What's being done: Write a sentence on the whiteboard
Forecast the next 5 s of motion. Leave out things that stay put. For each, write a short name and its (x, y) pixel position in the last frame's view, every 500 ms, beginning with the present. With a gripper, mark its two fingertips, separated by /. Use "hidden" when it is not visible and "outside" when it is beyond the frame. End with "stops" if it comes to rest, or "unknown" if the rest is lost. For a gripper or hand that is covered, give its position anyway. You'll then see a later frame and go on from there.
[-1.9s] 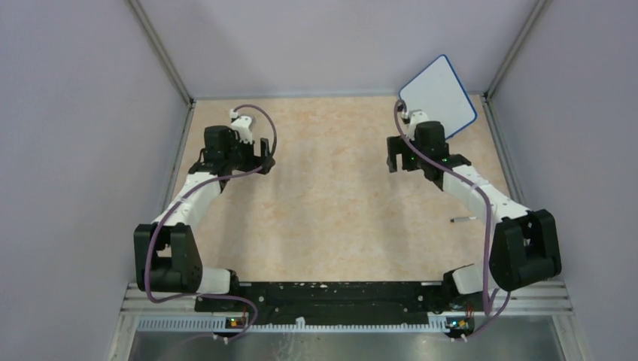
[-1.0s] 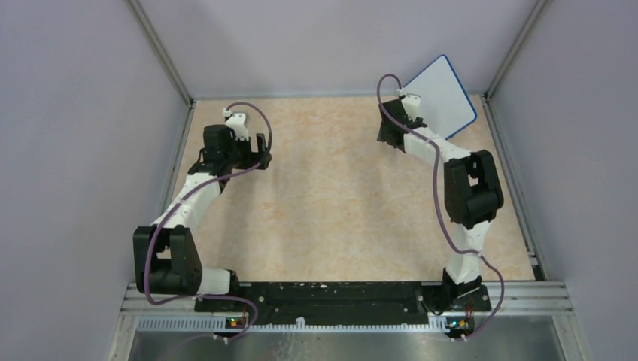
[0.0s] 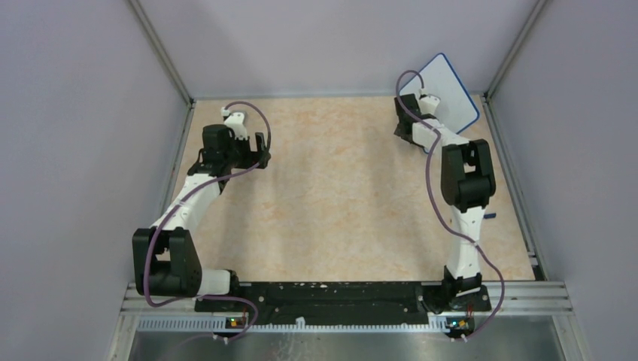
blue-framed whiteboard: (439, 104) (439, 103) (439, 103) (437, 107) (439, 115) (440, 119) (439, 116) (434, 112) (412, 116) (350, 143) (326, 161)
robot's right gripper: (408, 135)/(423, 141) (412, 133)/(422, 138) (418, 136)/(421, 138) (420, 142)/(423, 143) (430, 156)/(434, 156) (426, 158)/(439, 158) (427, 161)/(437, 164) (434, 155)/(436, 156) (427, 157)/(428, 157) (379, 177)/(381, 176) (356, 192)/(357, 191)

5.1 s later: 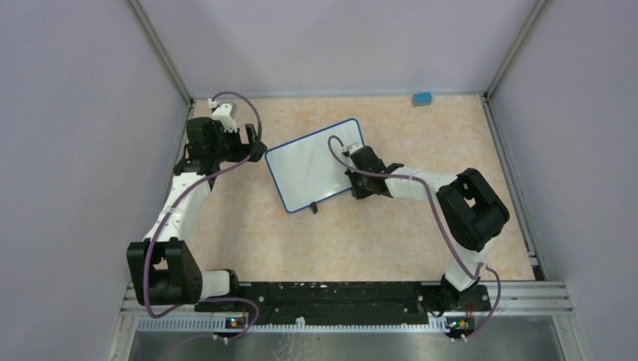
white marker pen: hidden (470, 218) (470, 218) (470, 218) (470, 218) (465, 213) (460, 208) (420, 130) (402, 113) (377, 125) (367, 128)
blue marker cap: hidden hidden (489, 215) (489, 215) (489, 215) hidden hidden (416, 146) (387, 135) (363, 149) (354, 150)
robot's left gripper: (241, 146)/(265, 147) (246, 146)/(269, 149) (266, 138)/(285, 149) (282, 144)/(299, 158) (286, 148)/(303, 162) (286, 145)/(304, 159) (286, 143)/(303, 157) (294, 124)/(309, 141) (325, 129)/(333, 147) (356, 154)/(358, 167) (363, 160)/(364, 161)
robot's right gripper: (355, 193)/(357, 192) (351, 190)/(366, 178) (434, 183)/(446, 170) (466, 215)/(469, 198) (468, 219)/(467, 201) (480, 214)/(479, 203) (463, 209)/(463, 208) (418, 138)/(418, 137) (394, 120)/(395, 120) (365, 137)/(365, 136) (358, 140)/(359, 139)

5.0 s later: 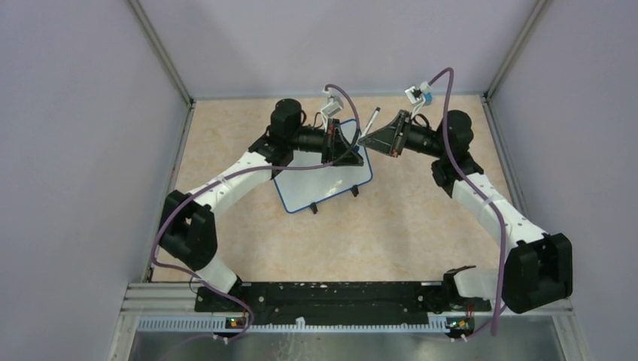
white marker pen: (367, 128) (359, 154) (352, 162) (354, 176) (357, 181) (357, 182) (358, 182) (365, 182) (382, 174) stops
blue marker cap: (353, 150) (343, 170) (333, 172) hidden hidden hidden hidden hidden hidden hidden hidden
robot's left gripper: (363, 160)/(363, 161) (347, 177)/(347, 178) (336, 180)/(336, 182) (340, 188)/(340, 190) (341, 191)/(341, 193) (340, 192)/(340, 193) (342, 185)/(342, 192) (344, 190)/(344, 190) (319, 214)/(319, 214) (310, 235)/(310, 236) (308, 239)/(309, 244)
robot's right gripper: (358, 140)/(359, 140) (362, 155)/(370, 147) (363, 170)/(367, 163) (356, 177)/(360, 172) (353, 181)/(355, 179) (353, 183)/(353, 182) (352, 184)/(353, 183) (359, 184)/(359, 183) (376, 175)/(377, 175) stops

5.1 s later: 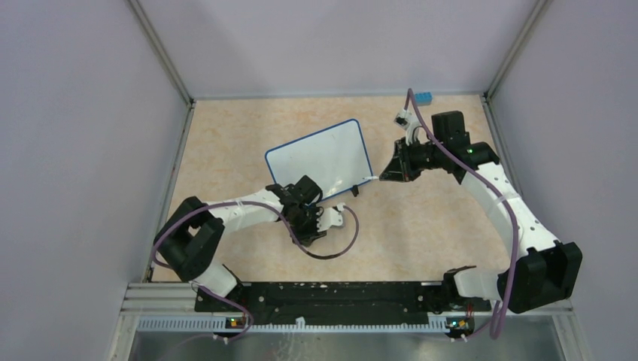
white marker pen: (385, 177) (382, 176) (376, 175) (353, 189) (343, 191) (337, 192) (337, 191) (339, 190) (341, 188) (339, 180) (337, 163)
robot's left gripper: (309, 239)/(309, 246) (309, 220)/(311, 245) (280, 167)/(292, 196) (292, 173)/(300, 203) (318, 181)/(321, 210) (327, 192)/(328, 202) (329, 198)/(329, 198) (329, 195)/(329, 195) (328, 193)/(328, 193) (327, 192)/(327, 193) (289, 161)/(300, 177)
robot's right gripper: (381, 176)/(382, 175) (380, 177)/(381, 176) (374, 174)/(375, 173) (350, 187)/(350, 186) (338, 193)/(338, 192) (332, 191)/(332, 190) (330, 191)/(332, 188) (330, 188)/(332, 184) (329, 186)/(331, 183) (329, 183)/(330, 182) (333, 163)/(334, 162)

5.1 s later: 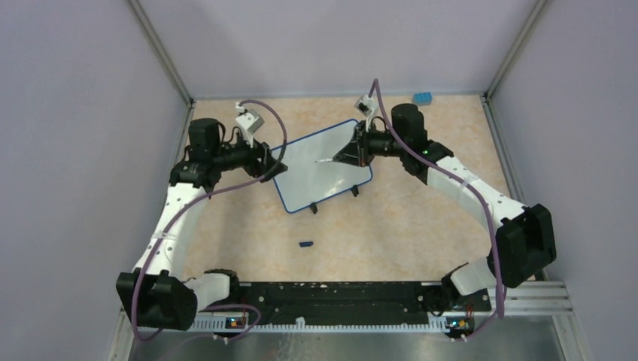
blue-framed whiteboard: (319, 166) (319, 166) (320, 167) (322, 167) (323, 167) (324, 167) (324, 167) (324, 167) (328, 166) (332, 165) (333, 165)
white marker pen: (336, 159) (336, 149) (328, 156) (322, 159) (319, 157) (317, 155) (313, 159) (310, 165) (310, 169) (312, 172) (312, 176)
robot's left gripper: (273, 153)/(287, 167) (258, 152)/(274, 158) (272, 157)/(275, 158) (276, 161)/(276, 162) (276, 161)/(277, 161) (276, 160)/(279, 161) (277, 162)/(279, 164) (278, 163)/(278, 163) (279, 162)/(279, 162) (288, 162)/(288, 162) (290, 164)/(290, 164)
robot's right gripper: (334, 157)/(335, 156) (333, 144)/(334, 143) (326, 151)/(327, 149) (320, 159)/(321, 158) (319, 163)/(320, 161) (311, 156)/(311, 154) (312, 157)/(313, 155) (304, 166)/(305, 164) (305, 166)/(305, 165) (307, 172)/(308, 170) (307, 174)/(308, 172)

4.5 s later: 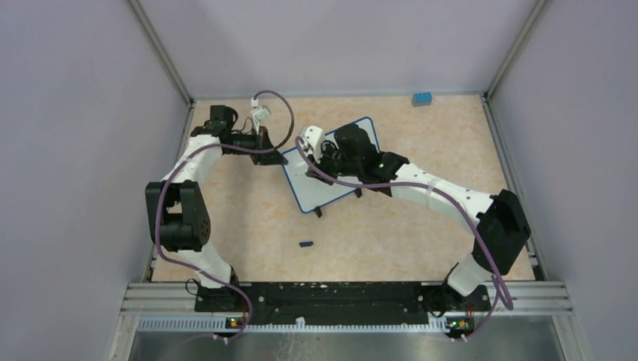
white marker pen: (312, 172) (312, 175) (312, 177) (310, 171) (306, 163) (304, 161) (302, 160) (300, 159) (297, 158) (295, 163) (297, 168)
robot's right gripper: (307, 172)/(308, 170) (307, 174)/(308, 172) (307, 175)/(307, 173) (304, 168)/(305, 166) (301, 161)/(302, 160) (298, 161)/(299, 159) (297, 160)/(298, 158) (297, 157)/(298, 155) (292, 155)/(293, 153) (289, 158)/(290, 157) (292, 169)/(292, 167)

